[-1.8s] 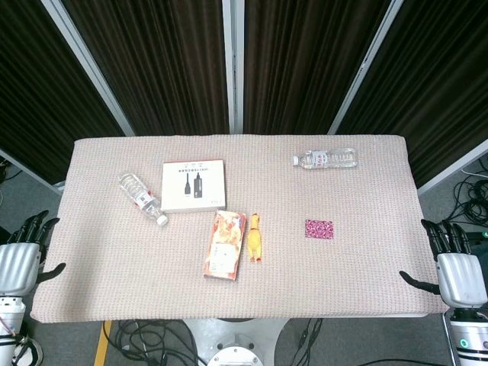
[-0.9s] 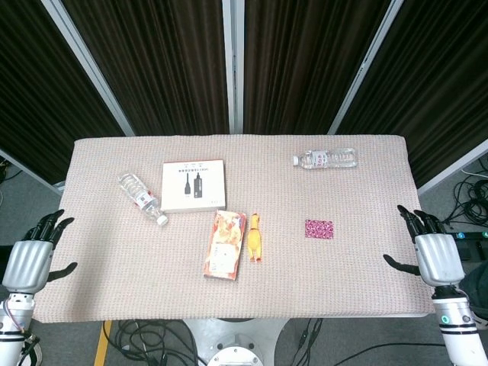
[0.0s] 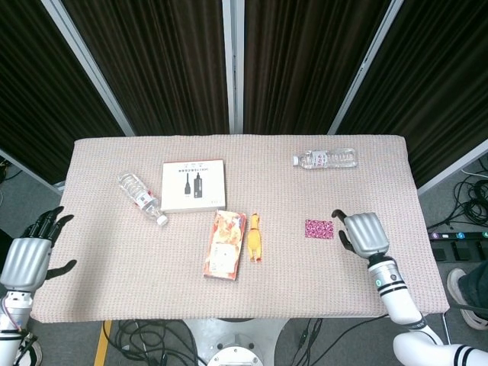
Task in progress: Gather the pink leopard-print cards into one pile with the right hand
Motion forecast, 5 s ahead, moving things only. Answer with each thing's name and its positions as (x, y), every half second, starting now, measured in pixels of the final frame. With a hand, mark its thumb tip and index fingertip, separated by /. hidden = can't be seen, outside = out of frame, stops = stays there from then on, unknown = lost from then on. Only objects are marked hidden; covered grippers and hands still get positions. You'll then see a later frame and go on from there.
pink leopard-print card: (319, 229) (319, 229) (319, 229) (319, 229) (319, 229) (319, 229) (321, 230) (329, 231) (338, 233) stops
left robot hand: (75, 261)/(73, 216) (74, 263)/(71, 217) (74, 263)/(71, 218) (73, 262)/(70, 217) (70, 263)/(67, 218) (68, 263)/(64, 218) (67, 263)/(63, 218) stops
right robot hand: (340, 232)/(332, 215) (333, 242)/(324, 232) (327, 244)/(317, 235) (324, 243)/(313, 226) (323, 242)/(313, 227) (322, 242)/(313, 228) (325, 242)/(315, 228) (334, 244)/(325, 230) (341, 243)/(332, 231) (338, 242)/(328, 229) (329, 242)/(320, 232)

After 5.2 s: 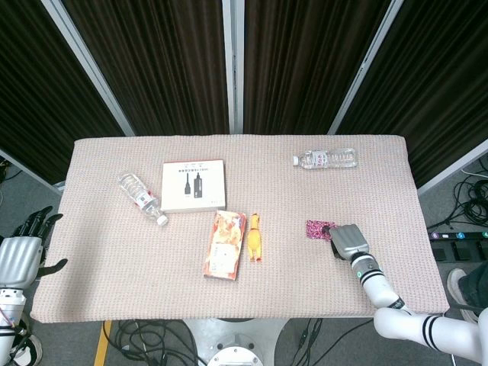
pink leopard-print card: (343, 236) (343, 236) (346, 236) (352, 239) (354, 239) hidden (354, 239) stops
pink leopard-print card: (320, 230) (320, 230) (320, 230) (321, 229) (320, 229) (319, 229) (319, 229) (319, 229) (319, 233) (314, 240) (309, 247)
left robot hand: (67, 260)/(63, 215) (66, 259)/(61, 213) (65, 259)/(60, 214) (66, 259)/(62, 214) (65, 259)/(61, 213) (64, 259)/(59, 213) (63, 259)/(58, 213) (62, 259)/(57, 213) stops
right robot hand: (332, 242)/(323, 231) (332, 241)/(323, 230) (336, 242)/(329, 233) (343, 243)/(335, 234) (341, 240)/(334, 232) (333, 240)/(325, 230) (329, 238)/(320, 223) (327, 239)/(319, 224) (326, 243)/(317, 229) (322, 249)/(313, 236) (317, 256)/(307, 243)

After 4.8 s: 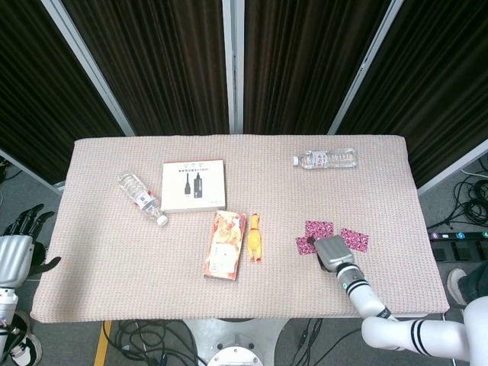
right robot hand: (318, 254)/(308, 241) (316, 259)/(306, 246) (319, 254)/(310, 241) (319, 256)/(310, 244) (320, 253)/(311, 239) (331, 244)/(325, 225) (331, 240)/(327, 216) (326, 240)/(324, 216) (323, 241)/(321, 218) stops

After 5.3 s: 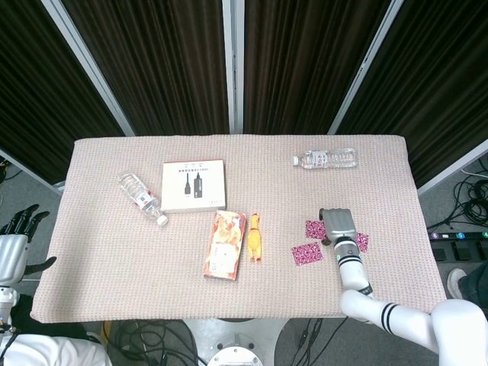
pink leopard-print card: (319, 230) (319, 230) (319, 232) (326, 228) (339, 233) (352, 240) (355, 240) (355, 239) (355, 239) (355, 239) hidden
right robot hand: (323, 242)/(321, 220) (323, 241)/(321, 221) (323, 242)/(321, 222) (330, 239)/(329, 218) (343, 243)/(344, 223) (357, 252)/(360, 231) (359, 252)/(362, 231) (358, 251)/(361, 231) (358, 251)/(361, 229) (351, 251)/(353, 226) (342, 254)/(338, 228)

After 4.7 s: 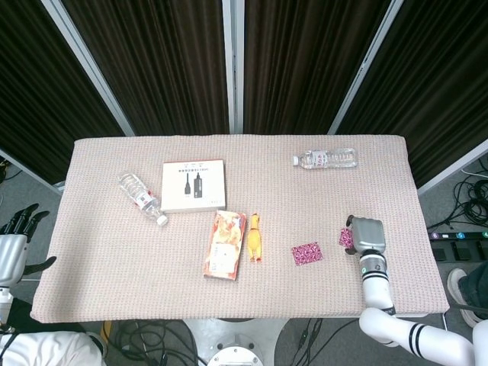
pink leopard-print card: (307, 253) (307, 253) (307, 253) (307, 253) (307, 253) (307, 253) (307, 254) (307, 254) (312, 248) (329, 240) (355, 237)
left robot hand: (56, 257)/(49, 212) (55, 257)/(48, 211) (51, 257)/(43, 211) (51, 256)/(42, 210) (49, 256)/(41, 210) (46, 256)/(37, 210) (45, 256)/(35, 210) (44, 256)/(34, 210) (45, 256)/(35, 210) (46, 257)/(37, 211) (49, 258)/(40, 212)
right robot hand: (346, 251)/(348, 225) (339, 256)/(332, 230) (323, 262)/(313, 236) (318, 264)/(308, 239) (314, 265)/(303, 241) (314, 265)/(303, 241) (314, 265)/(304, 243) (314, 265)/(305, 244) (318, 258)/(310, 238) (334, 251)/(330, 230) (358, 249)/(358, 228)

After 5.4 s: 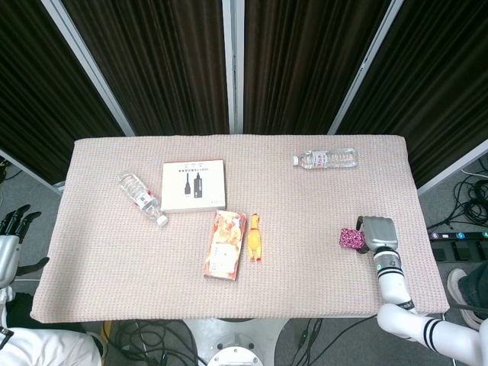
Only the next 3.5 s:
right robot hand: (358, 250)/(358, 230) (359, 251)/(359, 231) (359, 252)/(359, 233) (356, 252)/(356, 233) (358, 251)/(359, 230) (359, 251)/(360, 230) (356, 249)/(357, 227) (355, 242)/(357, 218)

